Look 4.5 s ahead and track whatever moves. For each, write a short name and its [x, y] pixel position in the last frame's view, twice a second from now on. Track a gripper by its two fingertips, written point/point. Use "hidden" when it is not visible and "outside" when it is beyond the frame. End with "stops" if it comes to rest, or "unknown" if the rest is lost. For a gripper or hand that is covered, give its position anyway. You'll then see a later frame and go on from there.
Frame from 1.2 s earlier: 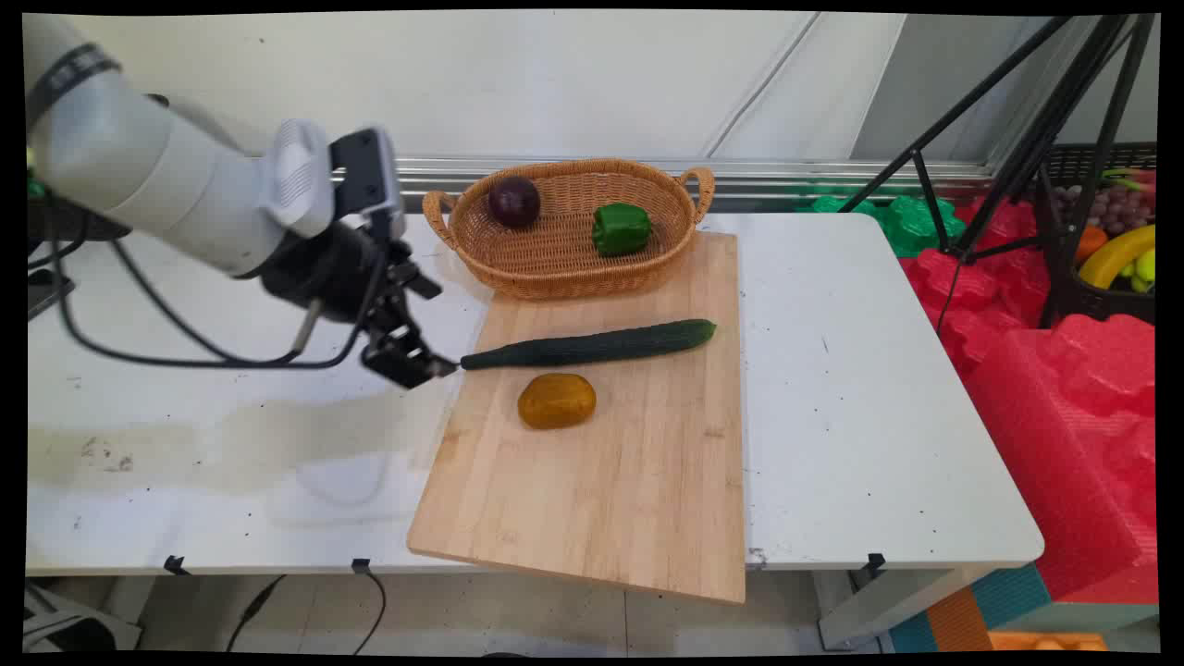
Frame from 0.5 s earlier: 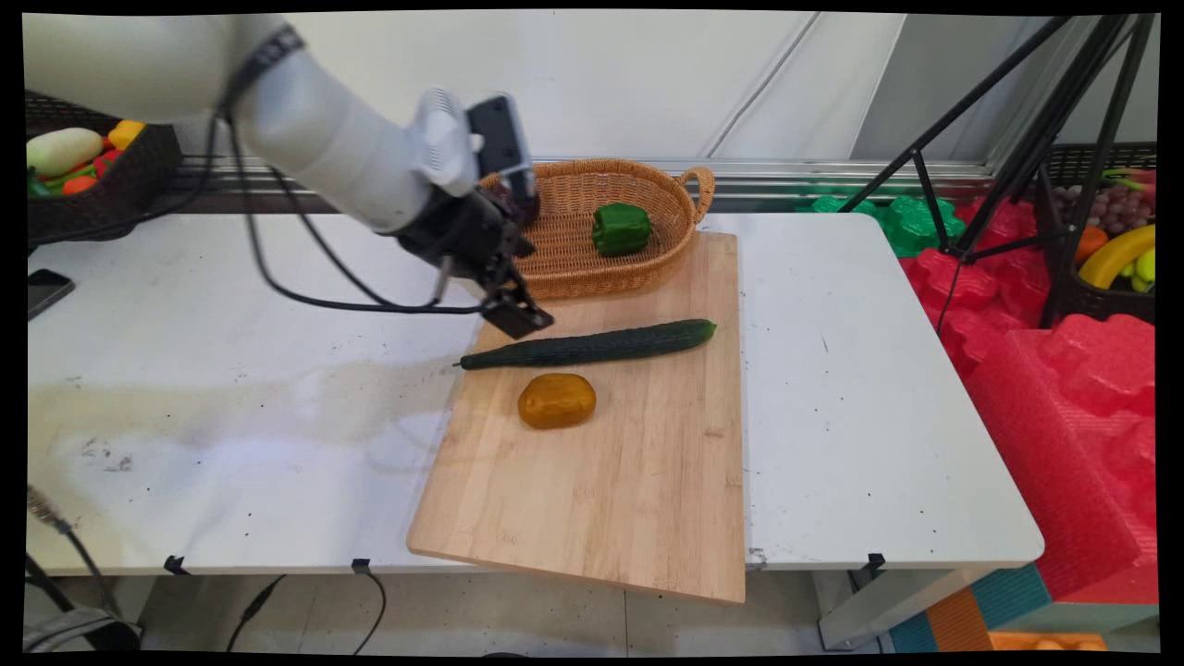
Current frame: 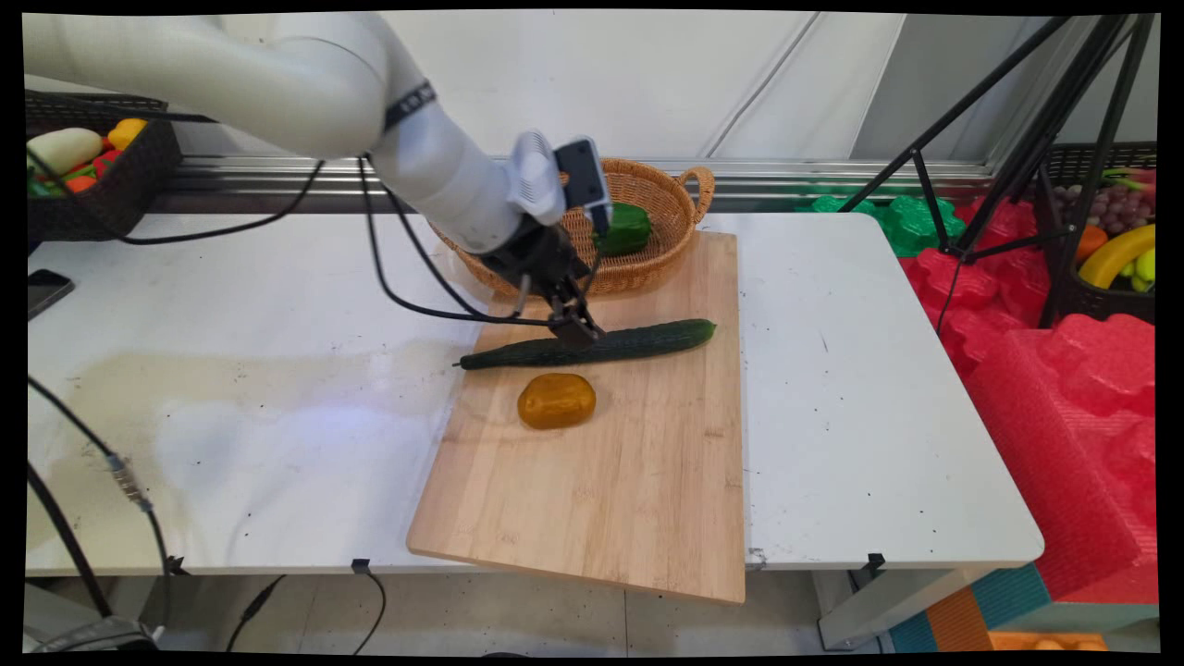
long green cucumber: [596, 346] [596, 346] [596, 346] [597, 342] [592, 313] [569, 240] [537, 195] [503, 156] [495, 169] [498, 192]
robot gripper: [598, 339]/[585, 272] [613, 363]/[604, 299] [623, 369]/[613, 316] [618, 354]/[615, 328] [610, 329]/[609, 303] [577, 260]/[578, 234] [540, 216]/[545, 191] [503, 178]/[512, 154] [497, 190]/[508, 167] [504, 215]/[516, 193]

